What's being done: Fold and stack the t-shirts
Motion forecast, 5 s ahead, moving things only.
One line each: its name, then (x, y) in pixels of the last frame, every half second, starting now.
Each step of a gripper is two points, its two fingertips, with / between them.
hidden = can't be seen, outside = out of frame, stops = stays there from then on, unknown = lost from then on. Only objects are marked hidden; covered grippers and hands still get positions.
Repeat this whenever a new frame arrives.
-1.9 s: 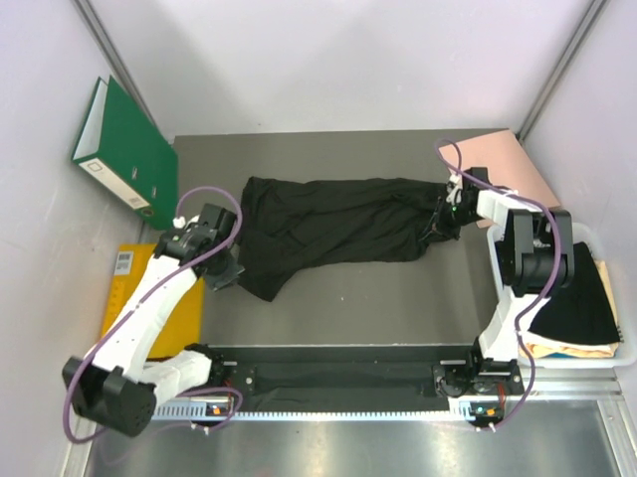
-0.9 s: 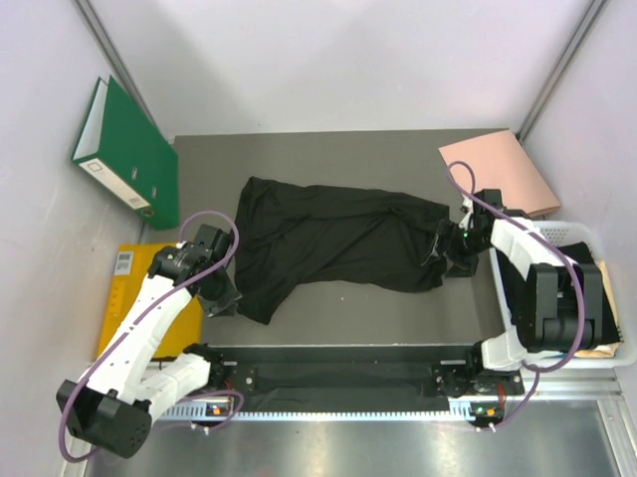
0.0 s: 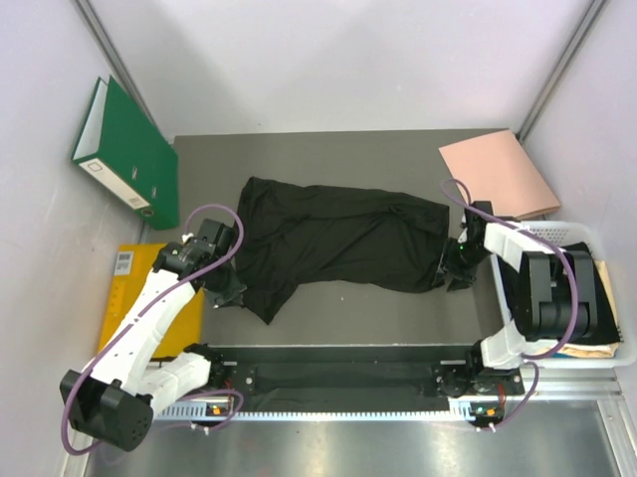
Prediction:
black printed t-shirt: (332, 241) (332, 241) (334, 239) (335, 233) (335, 225) (334, 220) stops
robot's left gripper: (239, 302)/(239, 302) (241, 301)/(241, 301) (227, 288)/(227, 288) (229, 242)/(229, 242) (231, 208)/(231, 208) (230, 189)/(230, 189) (236, 166)/(236, 166) (238, 181)/(263, 165) (256, 194)/(270, 184) (260, 207)/(273, 198) (272, 205)/(272, 205)
robot's right gripper: (435, 283)/(447, 289) (436, 286)/(436, 287) (443, 285)/(443, 285) (439, 252)/(439, 252) (439, 242)/(439, 242) (446, 222)/(447, 222) (433, 212)/(452, 221) (433, 198)/(462, 211) (431, 209)/(460, 222) stops

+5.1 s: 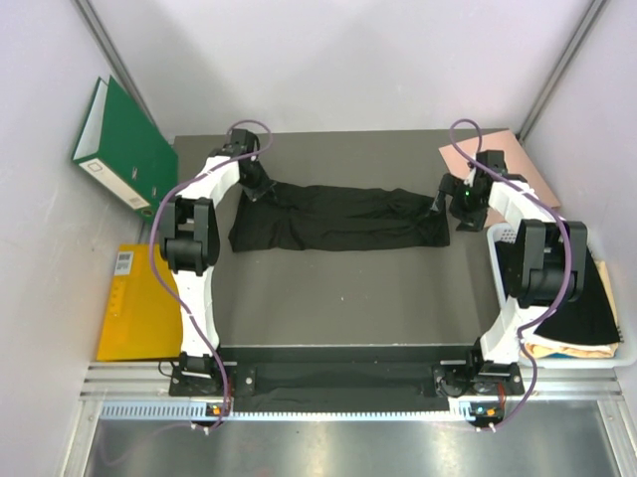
black printed t-shirt: (334, 217) (334, 217) (334, 217) (335, 217) (339, 218) (349, 225) (349, 222) (348, 221) (349, 222) (331, 243) (320, 259)
robot's left gripper: (275, 199)/(275, 199) (283, 189)/(295, 167) (274, 184)/(291, 162) (258, 258)/(278, 236) (267, 246)/(280, 231) (285, 192)/(290, 185) (281, 226)/(299, 204) (348, 292)/(369, 277) (378, 301)/(378, 301) (311, 338)/(311, 338) (274, 304)/(311, 298)
robot's right gripper: (429, 215)/(457, 228) (424, 224)/(449, 237) (429, 207)/(457, 216) (424, 206)/(450, 214) (419, 220)/(420, 221) (415, 275)/(419, 277) (394, 258)/(424, 268) (401, 219)/(429, 231) (410, 218)/(437, 232) (406, 230)/(433, 242) (364, 211)/(388, 221)

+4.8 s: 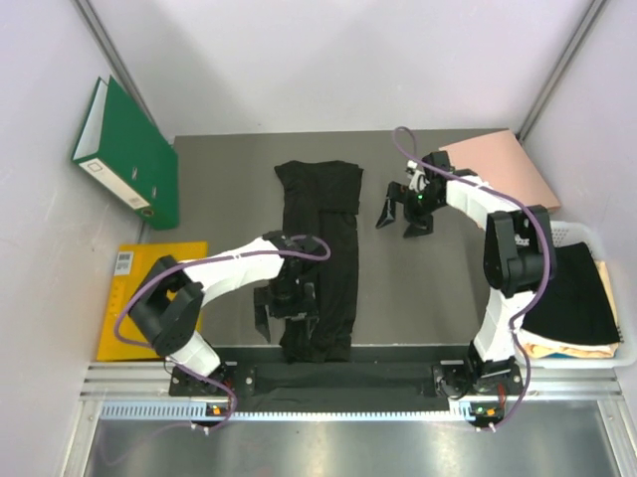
black printed t-shirt: (320, 259) (320, 259) (320, 259) (329, 242) (332, 236) stops
robot's left gripper: (271, 340)/(308, 335) (260, 271)/(294, 259) (265, 240)/(296, 226) (273, 246)/(303, 231) (269, 260)/(301, 249) (263, 291)/(294, 282) (261, 314)/(292, 302) (269, 318)/(297, 300) (267, 319)/(295, 299) (268, 311)/(295, 290) (269, 310)/(295, 291)
robot's right gripper: (378, 227)/(404, 236) (348, 180)/(370, 191) (343, 183)/(343, 183) (358, 143)/(367, 150) (359, 171)/(387, 175) (326, 248)/(349, 251) (319, 283)/(330, 286) (319, 311)/(331, 313) (306, 328)/(318, 329) (302, 322)/(310, 322) (311, 314)/(311, 314)

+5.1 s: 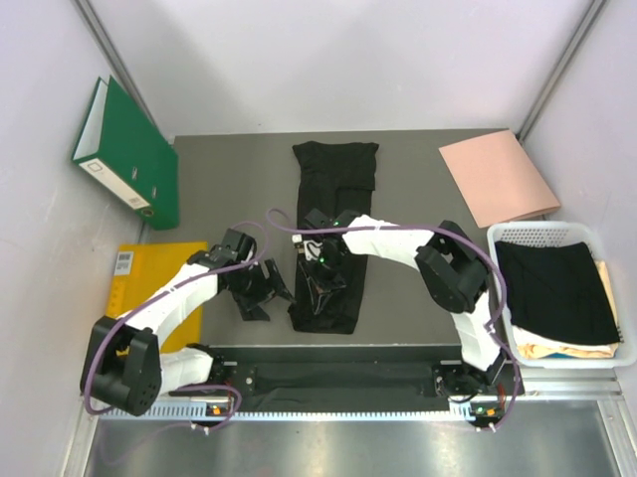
robot's left gripper: (270, 318)/(294, 301) (278, 298)/(311, 294) (296, 296)/(314, 301) (302, 303)/(316, 307) (310, 314)/(316, 316) (313, 302)/(313, 302) (334, 303)/(334, 303) (293, 293)/(329, 301) (291, 314)/(317, 301) (309, 318)/(309, 318) (302, 316)/(302, 316)
robot's right gripper: (315, 312)/(316, 312) (328, 294)/(342, 292) (387, 248)/(407, 256) (397, 246)/(417, 254) (398, 248)/(417, 256) (399, 250)/(419, 258) (399, 252)/(419, 261) (389, 265)/(411, 273) (350, 312)/(369, 311) (344, 316)/(347, 316) (357, 314)/(357, 314)

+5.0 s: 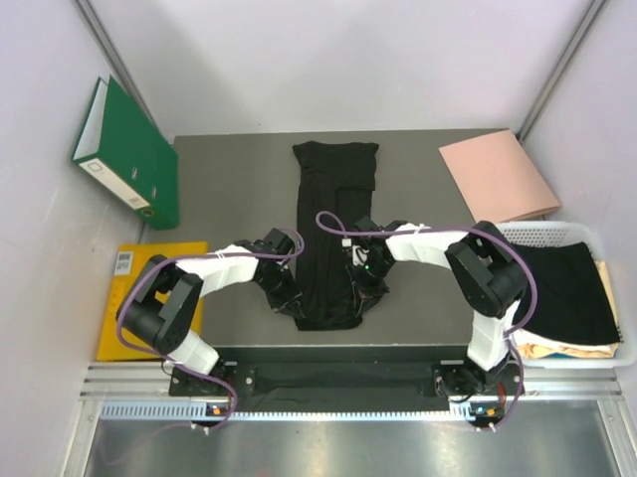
black printed t-shirt: (333, 236) (335, 236) (336, 238) (336, 238) (336, 223) (336, 206) stops
robot's left gripper: (302, 316)/(302, 316) (292, 317)/(321, 302) (293, 331)/(307, 323) (316, 328)/(316, 328) (311, 288)/(311, 288) (311, 245)/(311, 245) (309, 222)/(316, 217) (284, 228)/(311, 212) (277, 252)/(304, 237) stops
robot's right gripper: (359, 314)/(359, 314) (366, 317)/(366, 317) (367, 320)/(367, 320) (368, 320)/(369, 320) (363, 296)/(364, 296) (368, 252)/(369, 252) (362, 224)/(363, 225) (373, 183)/(385, 188) (344, 216)/(344, 216) (348, 241)/(348, 241) (351, 210)/(351, 210)

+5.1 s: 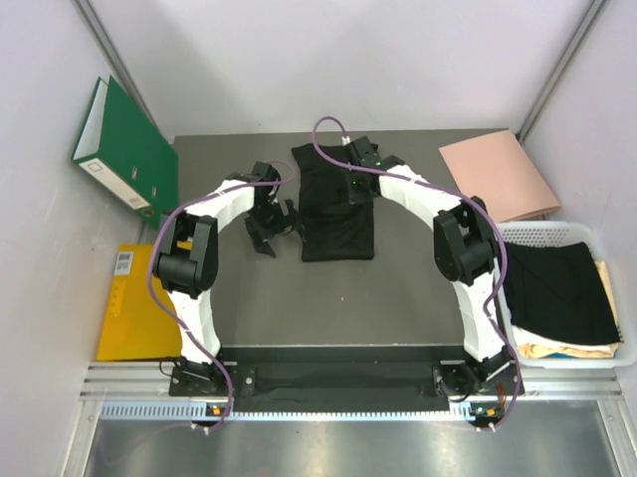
black printed t-shirt: (336, 202) (336, 202) (336, 202) (335, 207) (328, 223) (328, 215) (325, 207) (324, 202) stops
robot's left gripper: (276, 255)/(303, 240) (281, 261)/(307, 245) (300, 252)/(310, 245) (316, 251)/(316, 251) (306, 280)/(306, 280) (311, 218)/(311, 218) (298, 199)/(298, 199) (291, 199)/(307, 174) (282, 188)/(299, 165) (267, 208)/(290, 189) (284, 221)/(308, 207)
robot's right gripper: (356, 201)/(356, 201) (385, 204)/(405, 209) (364, 245)/(379, 258) (363, 256)/(363, 256) (369, 265)/(369, 265) (358, 226)/(358, 226) (346, 180)/(346, 180) (339, 157)/(353, 166) (355, 165)/(356, 165) (351, 197)/(352, 198) (368, 193)/(369, 194)

